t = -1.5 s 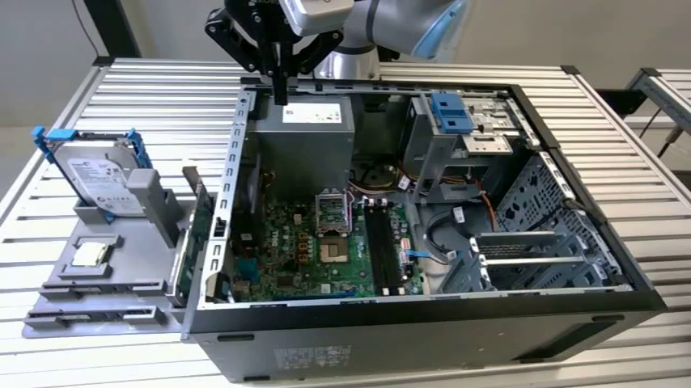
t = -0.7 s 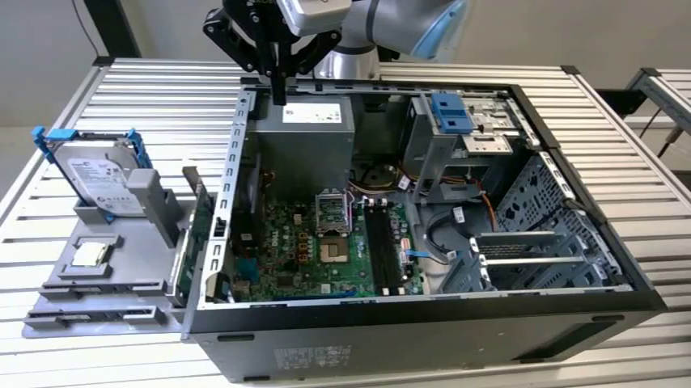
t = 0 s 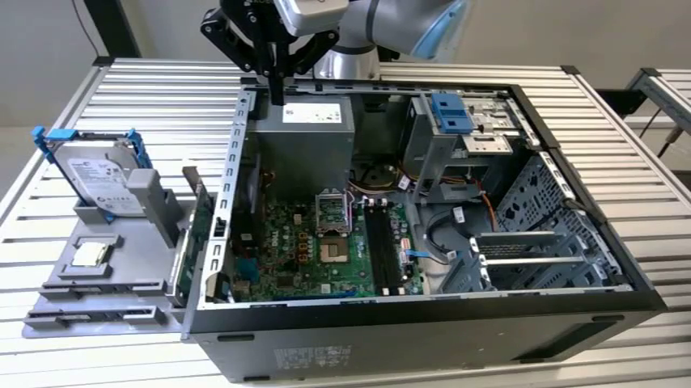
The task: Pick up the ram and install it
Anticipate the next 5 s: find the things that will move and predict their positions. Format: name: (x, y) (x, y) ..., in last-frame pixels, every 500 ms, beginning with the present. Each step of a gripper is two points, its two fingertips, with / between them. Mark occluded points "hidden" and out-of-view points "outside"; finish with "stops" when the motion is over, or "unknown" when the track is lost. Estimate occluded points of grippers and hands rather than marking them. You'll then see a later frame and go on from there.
gripper: (279, 99)/(279, 99) (270, 99)/(270, 99) (256, 99)/(256, 99) (244, 99)/(244, 99) (232, 99)/(232, 99) (223, 99)/(223, 99) (214, 99)/(214, 99) (205, 99)/(205, 99) (193, 98)/(193, 98) (182, 98)/(182, 98) (169, 98)/(169, 98)

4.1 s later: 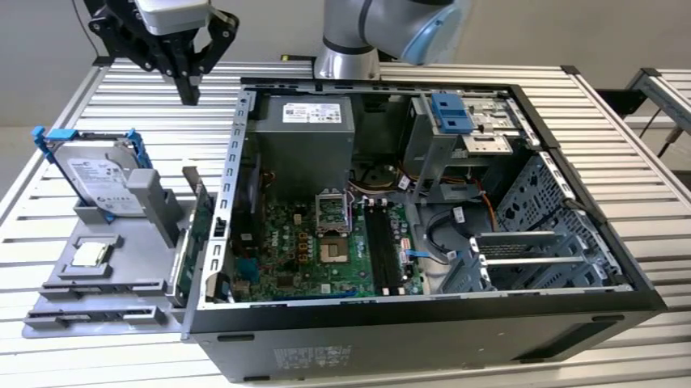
gripper: (191, 98)/(191, 98) (179, 98)/(179, 98) (166, 98)/(166, 98) (153, 98)/(153, 98) (139, 98)/(139, 98) (126, 98)/(126, 98) (112, 98)/(112, 98) (99, 98)/(99, 98) (85, 98)/(85, 98) (73, 98)/(73, 98) (64, 98)/(64, 98)

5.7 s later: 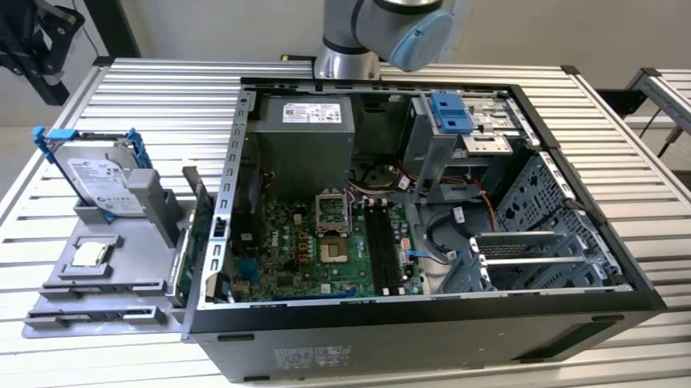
gripper: (56, 98)/(56, 98) (56, 98)/(56, 98) (56, 98)/(56, 98) (54, 100)/(54, 100) (50, 104)/(50, 104) (47, 107)/(47, 107) (43, 110)/(43, 110) (40, 114)/(40, 114) (38, 117)/(38, 117) (36, 119)/(36, 119) (34, 122)/(34, 122)

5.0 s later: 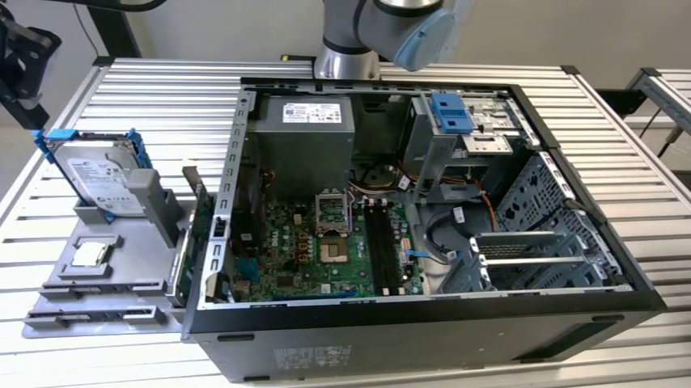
gripper: (34, 122)/(34, 122) (32, 124)/(32, 124) (30, 126)/(30, 126) (26, 131)/(26, 131) (23, 137)/(23, 137) (20, 141)/(20, 141) (17, 145)/(17, 145) (14, 148)/(14, 148) (12, 151)/(12, 151) (9, 153)/(9, 153) (7, 156)/(7, 156)

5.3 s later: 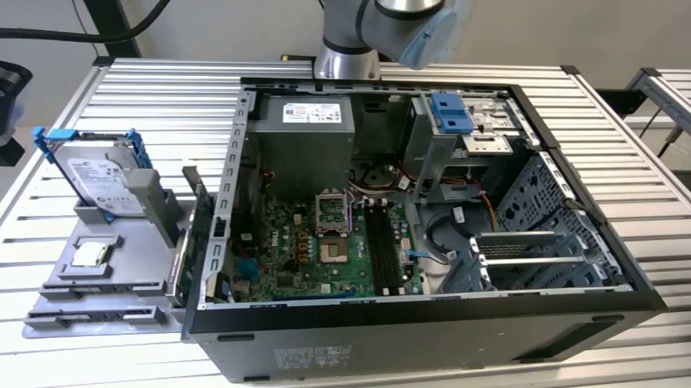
gripper: (6, 158)/(6, 158) (4, 161)/(4, 161) (1, 165)/(1, 165) outside outside outside outside stops

